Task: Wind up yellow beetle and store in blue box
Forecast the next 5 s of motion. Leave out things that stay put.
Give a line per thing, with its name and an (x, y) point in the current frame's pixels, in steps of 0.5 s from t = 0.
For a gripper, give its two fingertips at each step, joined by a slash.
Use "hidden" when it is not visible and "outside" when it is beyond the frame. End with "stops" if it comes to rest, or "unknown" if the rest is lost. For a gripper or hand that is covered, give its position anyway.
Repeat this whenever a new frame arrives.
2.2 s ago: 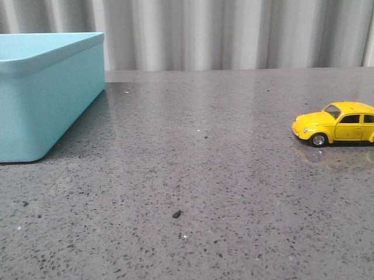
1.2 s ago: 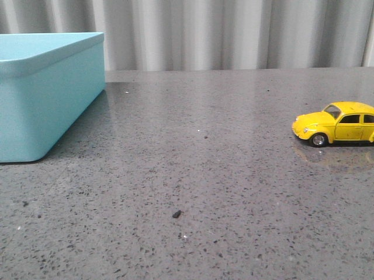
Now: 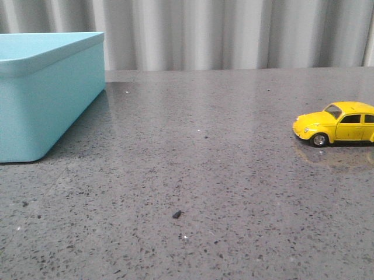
yellow toy beetle car: (341, 124) (341, 124) (341, 124) (341, 124) (341, 124) (341, 124) (340, 124) (337, 124) (334, 124) (349, 123) (369, 122)
robot's right gripper: outside outside outside outside outside (322, 68)/(322, 68) (314, 95)/(314, 95) (311, 100)/(311, 100) (310, 106)/(310, 106) (345, 111)/(345, 111) (373, 107)/(373, 107)

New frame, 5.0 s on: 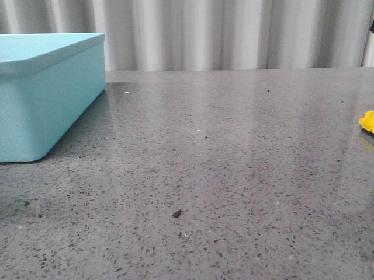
yellow toy beetle car: (369, 122) (277, 123) (184, 123) (110, 124) (109, 124) (109, 124) (109, 124) (109, 124) (109, 123) (113, 114) (141, 71)
robot's left gripper: outside outside outside outside outside outside (139, 55)/(139, 74) (139, 83)/(135, 107) (127, 111)/(122, 134) (125, 117)/(123, 135) (150, 73)/(152, 83)
robot's right gripper: (373, 107)/(373, 107) outside outside outside outside outside outside outside outside outside outside

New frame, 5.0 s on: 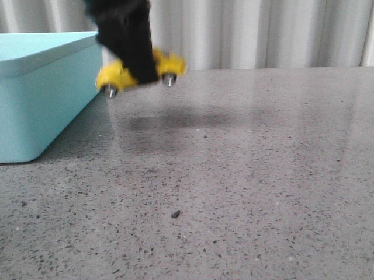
yellow toy beetle car: (141, 71) (35, 2) (11, 27) hidden hidden hidden hidden hidden hidden hidden hidden
robot's left gripper: (150, 73)/(152, 83) outside outside/(13, 11) outside/(4, 91) outside/(14, 95) (7, 11)/(28, 4) outside outside outside outside outside

